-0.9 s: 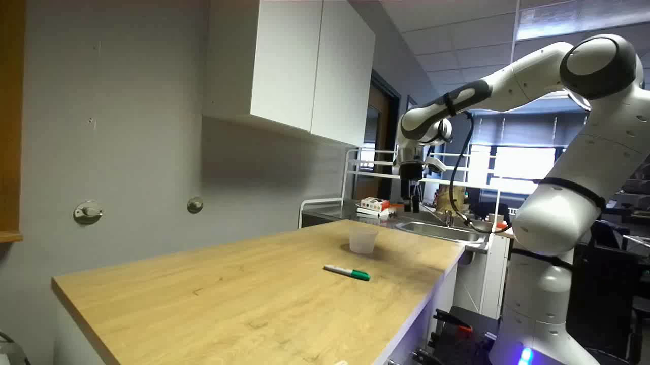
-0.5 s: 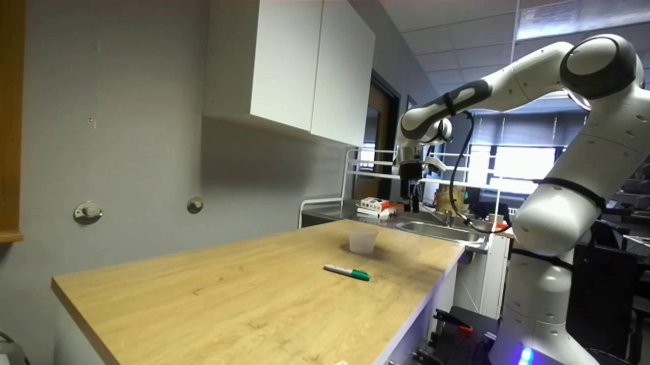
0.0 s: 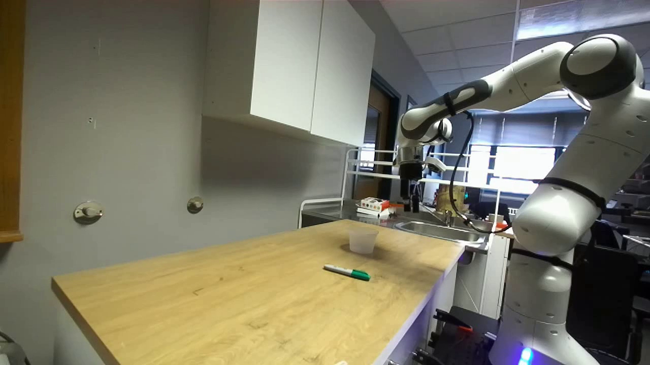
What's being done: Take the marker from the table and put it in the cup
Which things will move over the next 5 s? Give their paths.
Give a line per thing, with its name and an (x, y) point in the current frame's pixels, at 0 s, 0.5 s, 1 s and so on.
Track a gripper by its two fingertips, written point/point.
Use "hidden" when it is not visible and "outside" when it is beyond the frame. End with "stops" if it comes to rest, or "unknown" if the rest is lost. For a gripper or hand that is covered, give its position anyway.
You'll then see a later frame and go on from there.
marker with green cap: (347, 273) (347, 273) (347, 273) (347, 273) (347, 273) (347, 273) (347, 273) (348, 272) (348, 271) (347, 245) (349, 213)
gripper: (416, 213)/(408, 212) (413, 214)/(404, 214) (390, 213)/(380, 216) (366, 211)/(355, 215) (351, 226)/(339, 230) (347, 245)/(336, 251) (352, 263)/(343, 271) (354, 274)/(349, 281) (354, 273)/(351, 278) (350, 252)/(347, 255) (351, 217)/(347, 219)

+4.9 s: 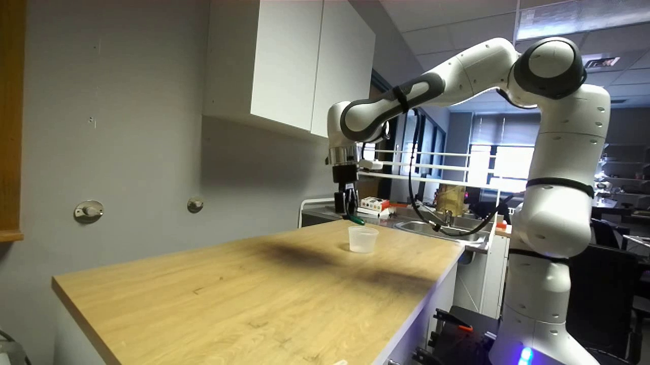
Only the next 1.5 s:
marker with green cap: (348, 215) (353, 201) (351, 201) (350, 209)
gripper: (350, 221)/(347, 223) (356, 206)/(353, 207) (355, 207)/(350, 207) (353, 215)/(348, 215)

